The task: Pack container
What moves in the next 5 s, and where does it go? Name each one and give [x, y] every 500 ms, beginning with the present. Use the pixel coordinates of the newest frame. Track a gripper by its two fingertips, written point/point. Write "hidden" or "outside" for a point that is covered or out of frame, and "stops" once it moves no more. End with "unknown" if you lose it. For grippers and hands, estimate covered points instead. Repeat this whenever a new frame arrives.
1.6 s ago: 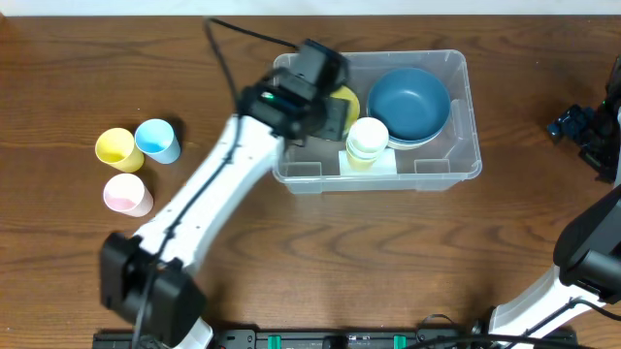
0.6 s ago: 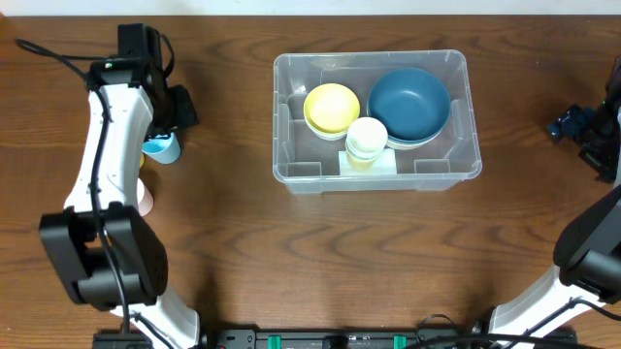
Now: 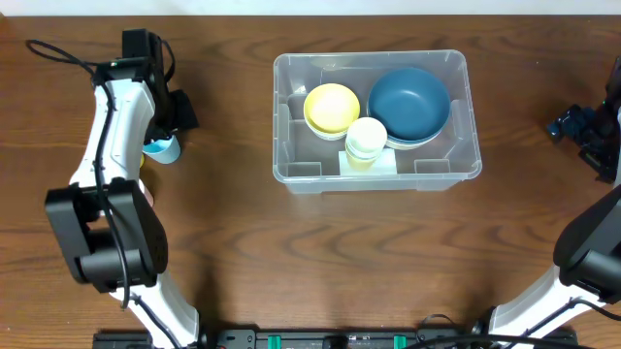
light blue cup: [158, 142] hidden hidden hidden hidden [303, 151] [304, 154] [304, 156] stops
robot's left gripper: [161, 134]/[188, 125] [179, 140]/[180, 140] [200, 128]/[201, 128] [291, 120]/[292, 121] [316, 143]/[317, 143] [316, 155]/[317, 155] [318, 156]/[319, 156] [317, 158]/[317, 159] [312, 163]/[316, 166] [309, 159]/[320, 167] [313, 126]/[328, 137]

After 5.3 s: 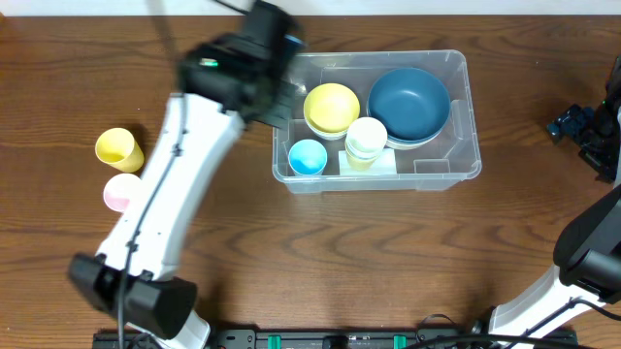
yellow cup: [119, 149] [121, 150] [123, 151] [125, 152] [168, 135] [196, 113] hidden hidden [310, 155] stops
robot's left gripper: [243, 94]/[271, 102] [107, 125]/[136, 112] [120, 149]/[144, 135] [138, 140]/[139, 140] [169, 132]/[170, 132] [213, 104]/[214, 104] [263, 118]/[264, 118] [323, 158]/[324, 159] [321, 159]/[322, 160] [316, 151]/[317, 151] [305, 144]/[321, 156]

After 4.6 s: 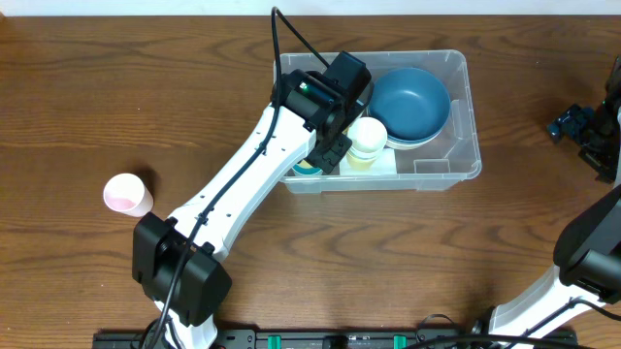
pink cup: [127, 195] [127, 195] [127, 195] [128, 195] [131, 198] [150, 198] [231, 156] [312, 114] hidden hidden hidden
robot's left gripper: [315, 150]/[318, 152] [295, 142]/[312, 153] [165, 133]/[193, 127] [131, 185]/[155, 171] [137, 196]/[162, 179] [153, 196]/[154, 196] [220, 120]/[221, 120] [320, 135]/[320, 135] [310, 149]/[311, 149] [307, 157]/[307, 157] [316, 157]/[317, 158]

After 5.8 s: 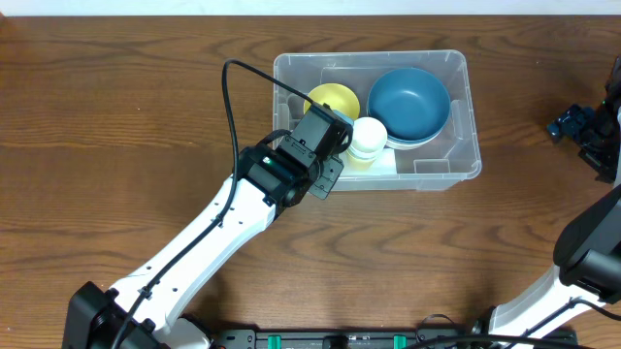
robot's left gripper: [319, 159]/[320, 159] [303, 105]/[304, 105] [300, 115]/[301, 115] [315, 134]/[315, 135] [317, 141]/[318, 141] [319, 145]/[319, 145] [317, 139]/[326, 145] [297, 142]/[320, 156] [204, 136]/[269, 162] [110, 245]/[185, 277] [100, 205]/[178, 214]

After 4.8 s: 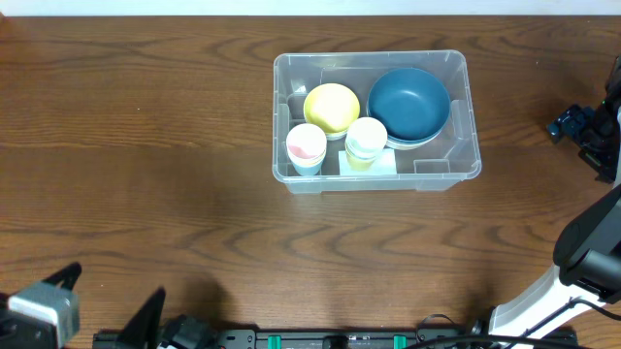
robot's left gripper: [87, 253]/[166, 276] [141, 160]/[208, 169] [173, 183]/[227, 188] [180, 194]/[230, 198] stops
robot's right gripper: [560, 141]/[601, 175] [560, 141]/[601, 175] [560, 141]/[600, 176] [560, 141]/[600, 176] [560, 141]/[600, 176] [560, 141]/[600, 176] [526, 122]/[571, 151] [415, 99]/[475, 106] [436, 95]/[495, 96] [458, 166]/[510, 167] [452, 184]/[501, 185]

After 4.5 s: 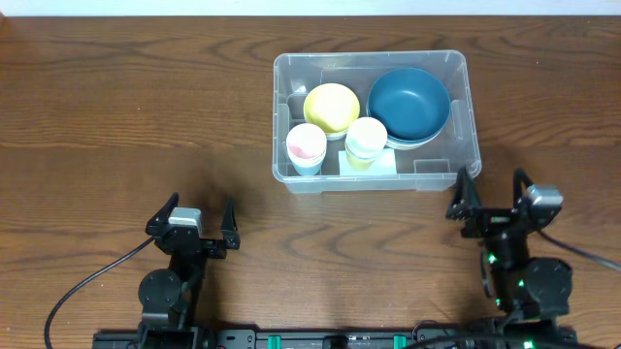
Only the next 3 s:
robot's right gripper: [458, 166]/[510, 167] [452, 184]/[501, 185] [447, 193]/[499, 190] stops

